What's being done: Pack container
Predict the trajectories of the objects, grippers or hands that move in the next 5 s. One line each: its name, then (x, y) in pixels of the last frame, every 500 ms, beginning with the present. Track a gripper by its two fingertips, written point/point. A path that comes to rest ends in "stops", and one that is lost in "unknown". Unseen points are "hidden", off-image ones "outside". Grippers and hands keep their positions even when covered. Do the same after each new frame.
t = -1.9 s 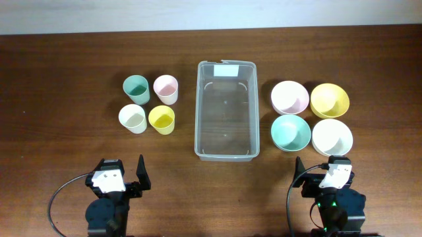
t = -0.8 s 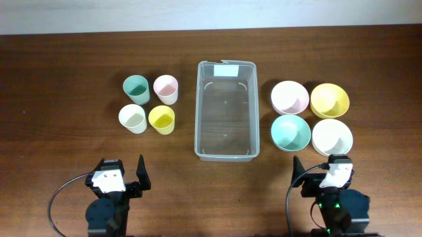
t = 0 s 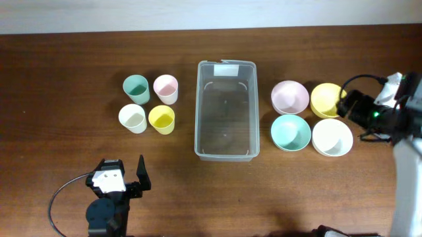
white bowl: (332, 138) (332, 138) (331, 138) (319, 109) (279, 88) (225, 83) (221, 89) (220, 93) stops
yellow bowl: (330, 101) (330, 101) (330, 101) (330, 101) (330, 101) (330, 101) (330, 101) (330, 100) (330, 98) (330, 95) (326, 90)
robot's right gripper: (339, 104)/(368, 122) (342, 132)/(359, 150) (338, 148)/(341, 151) (344, 142)/(344, 142) (269, 83)/(269, 83) (239, 87)/(239, 87) (251, 64)/(266, 69) (342, 87)/(359, 100) (338, 111)/(346, 118) (340, 111)/(340, 111) (341, 103)/(341, 103)

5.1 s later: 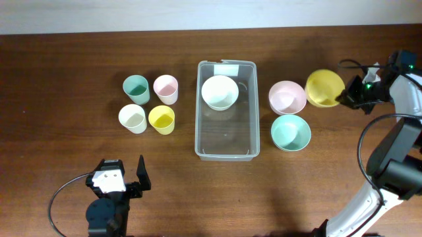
yellow bowl: (324, 88) (261, 70) (222, 76) (221, 87) (220, 89) stops
pink bowl: (288, 97) (288, 97) (288, 97) (288, 97) (288, 97) (288, 97) (288, 97) (288, 97) (287, 97) (278, 96) (250, 90)
robot's right gripper: (336, 99)/(336, 99) (275, 76)/(275, 76) (239, 77)/(240, 78) (275, 64)/(287, 68) (257, 68)/(270, 68) (235, 81)/(244, 80) (235, 84)/(235, 84) (234, 77)/(248, 77) (298, 80)/(312, 85) (298, 102)/(298, 102) (285, 63)/(285, 63)

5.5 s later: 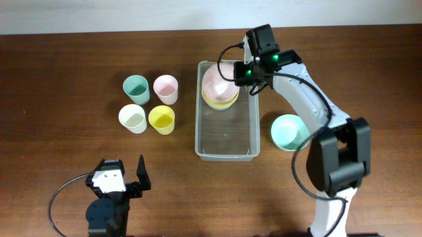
teal bowl: (291, 133) (291, 133) (291, 133) (291, 133) (291, 133) (291, 133) (288, 125) (289, 82) (239, 79) (220, 88) (219, 88)
robot's right gripper: (235, 77)/(244, 76) (246, 65)/(258, 64) (233, 80)/(243, 79) (235, 85)/(235, 85) (251, 80)/(263, 80) (304, 117)/(320, 123) (295, 139)/(297, 141) (294, 93)/(294, 93) (237, 75)/(238, 75) (225, 64)/(234, 65) (208, 64)/(208, 64)

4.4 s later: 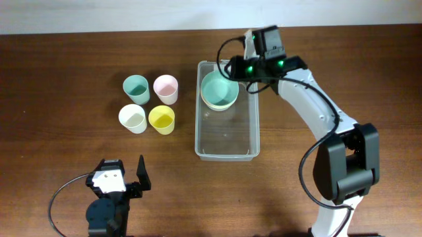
white cup: (133, 118) (133, 118) (133, 118) (133, 118) (133, 118) (133, 118) (133, 118) (133, 118) (133, 118) (133, 118) (168, 119)
robot's left gripper: (107, 160)/(141, 157) (106, 160)/(141, 157) (106, 160)/(141, 157) (106, 160)/(141, 157) (106, 160)/(141, 157) (106, 160)/(141, 157) (104, 152)/(140, 150) (83, 127)/(121, 120) (105, 111)/(133, 103) (123, 121)/(124, 120) (120, 108)/(120, 108)
robot's right gripper: (226, 67)/(234, 68) (209, 64)/(209, 64) (205, 70)/(205, 70) (203, 75)/(203, 75) (208, 76)/(208, 76) (298, 43)/(306, 45) (354, 67)/(386, 87) stops

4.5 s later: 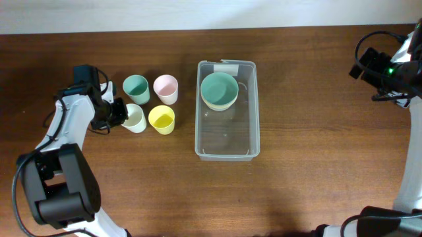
white cup: (133, 118) (168, 119) (204, 119) (239, 119) (240, 111) (241, 105) (241, 105) (241, 105) (241, 105) (238, 106) (231, 108)
teal cup: (136, 90) (136, 90) (136, 90) (136, 90) (136, 90) (136, 90) (138, 90) (134, 73) (182, 86) (212, 106) (205, 110)
clear plastic container: (227, 111) (227, 111) (227, 111) (227, 111) (226, 110) (226, 109) (226, 109) (226, 109) (226, 109) (222, 110) (215, 110)
robot's left gripper: (123, 121)/(124, 120) (120, 108)/(120, 108) (202, 95)/(202, 95) (232, 113)/(232, 113) (218, 85)/(244, 100) (117, 78)/(147, 75) (124, 95)/(134, 92) (124, 91)/(124, 91) (178, 76)/(178, 76) (209, 105)/(209, 105) (189, 90)/(219, 97)

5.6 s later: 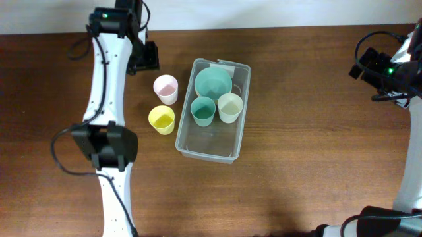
pink cup: (166, 89) (164, 87) (188, 100) (212, 113) (222, 121) (224, 125) stops
yellow cup: (162, 120) (162, 120) (162, 120) (162, 120) (162, 120) (162, 120) (162, 120) (161, 119) (169, 119) (196, 121) (196, 128)
robot's left gripper: (138, 70)/(157, 67) (158, 91)/(158, 91) (167, 59)/(167, 59) (210, 108)/(210, 108) (212, 117)/(216, 119) (185, 108)/(203, 114) (135, 111)/(156, 109) (152, 121)/(152, 121) (144, 104)/(144, 104) (184, 119)/(184, 119) (184, 126)/(184, 126)

